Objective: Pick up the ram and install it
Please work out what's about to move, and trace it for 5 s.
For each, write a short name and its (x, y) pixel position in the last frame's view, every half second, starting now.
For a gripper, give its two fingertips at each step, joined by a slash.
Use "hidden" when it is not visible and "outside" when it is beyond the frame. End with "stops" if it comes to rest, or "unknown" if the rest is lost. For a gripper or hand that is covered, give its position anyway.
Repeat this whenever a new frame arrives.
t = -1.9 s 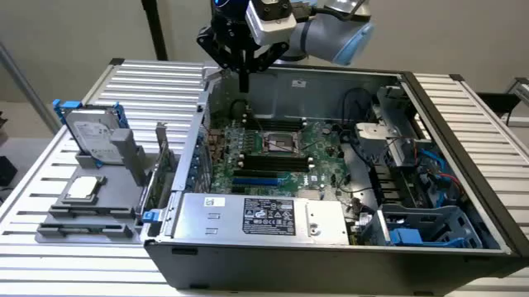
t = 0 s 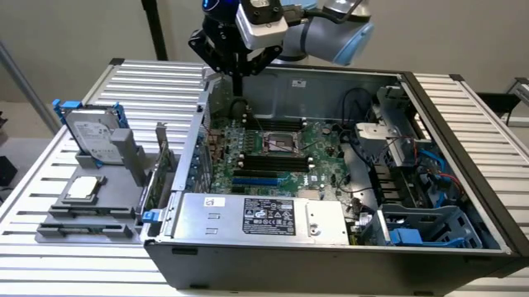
gripper: (239, 91)/(238, 91) (227, 96)/(227, 96) (212, 100)/(212, 100) (196, 104)/(196, 104) (180, 108)/(180, 108) (164, 112)/(163, 112) (147, 116)/(147, 116) (131, 118)/(130, 118) (114, 121)/(114, 121) (99, 124)/(99, 124) (85, 128)/(85, 128)

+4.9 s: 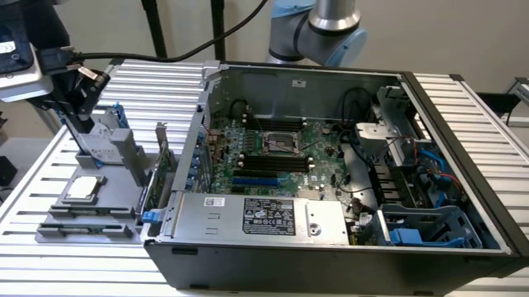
gripper: (88, 127)/(88, 127) (76, 132)/(75, 132) (68, 139)/(68, 139) (62, 148)/(62, 148) (57, 157)/(56, 157) (50, 166)/(50, 166) (48, 169)/(48, 169) stops

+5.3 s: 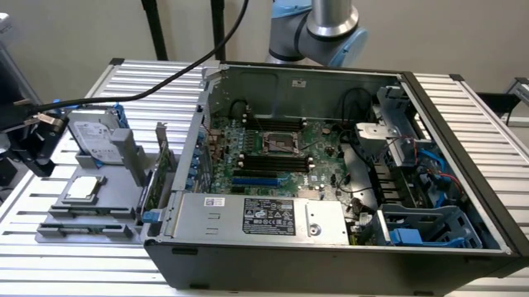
gripper: (48, 170)/(47, 170) (48, 170)/(47, 170) (48, 171)/(47, 171) (47, 172)/(47, 172) (47, 173)/(47, 173) (47, 173)/(47, 174) (47, 174)/(46, 174) (47, 175)/(46, 176) (46, 177)/(46, 177) stops

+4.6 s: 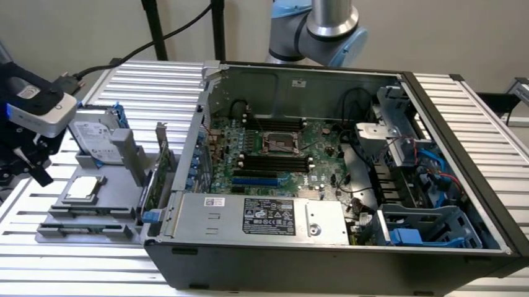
gripper: (45, 179)/(45, 179) (45, 181)/(44, 181) (44, 183)/(44, 183) (44, 185)/(44, 185) (45, 187)/(44, 187) (46, 189)/(46, 189) (49, 192)/(49, 192) (53, 195)/(53, 196) (57, 197)/(57, 198) (60, 198)/(60, 199) (62, 197)/(60, 200)

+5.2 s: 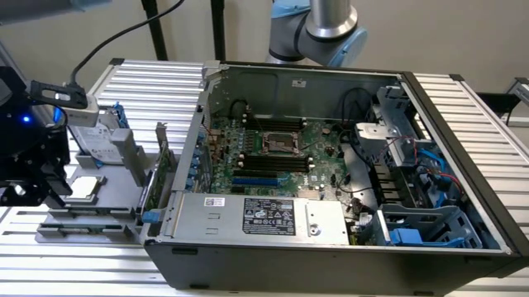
gripper: (64, 195)/(59, 203) (67, 192)/(57, 208) (69, 196)/(60, 211) (72, 199)/(63, 214) (74, 202)/(66, 217) (76, 205)/(69, 220) (79, 208)/(72, 223) (81, 210)/(75, 225) (84, 212)/(78, 227) (86, 215)/(81, 229) (89, 217)/(83, 231)

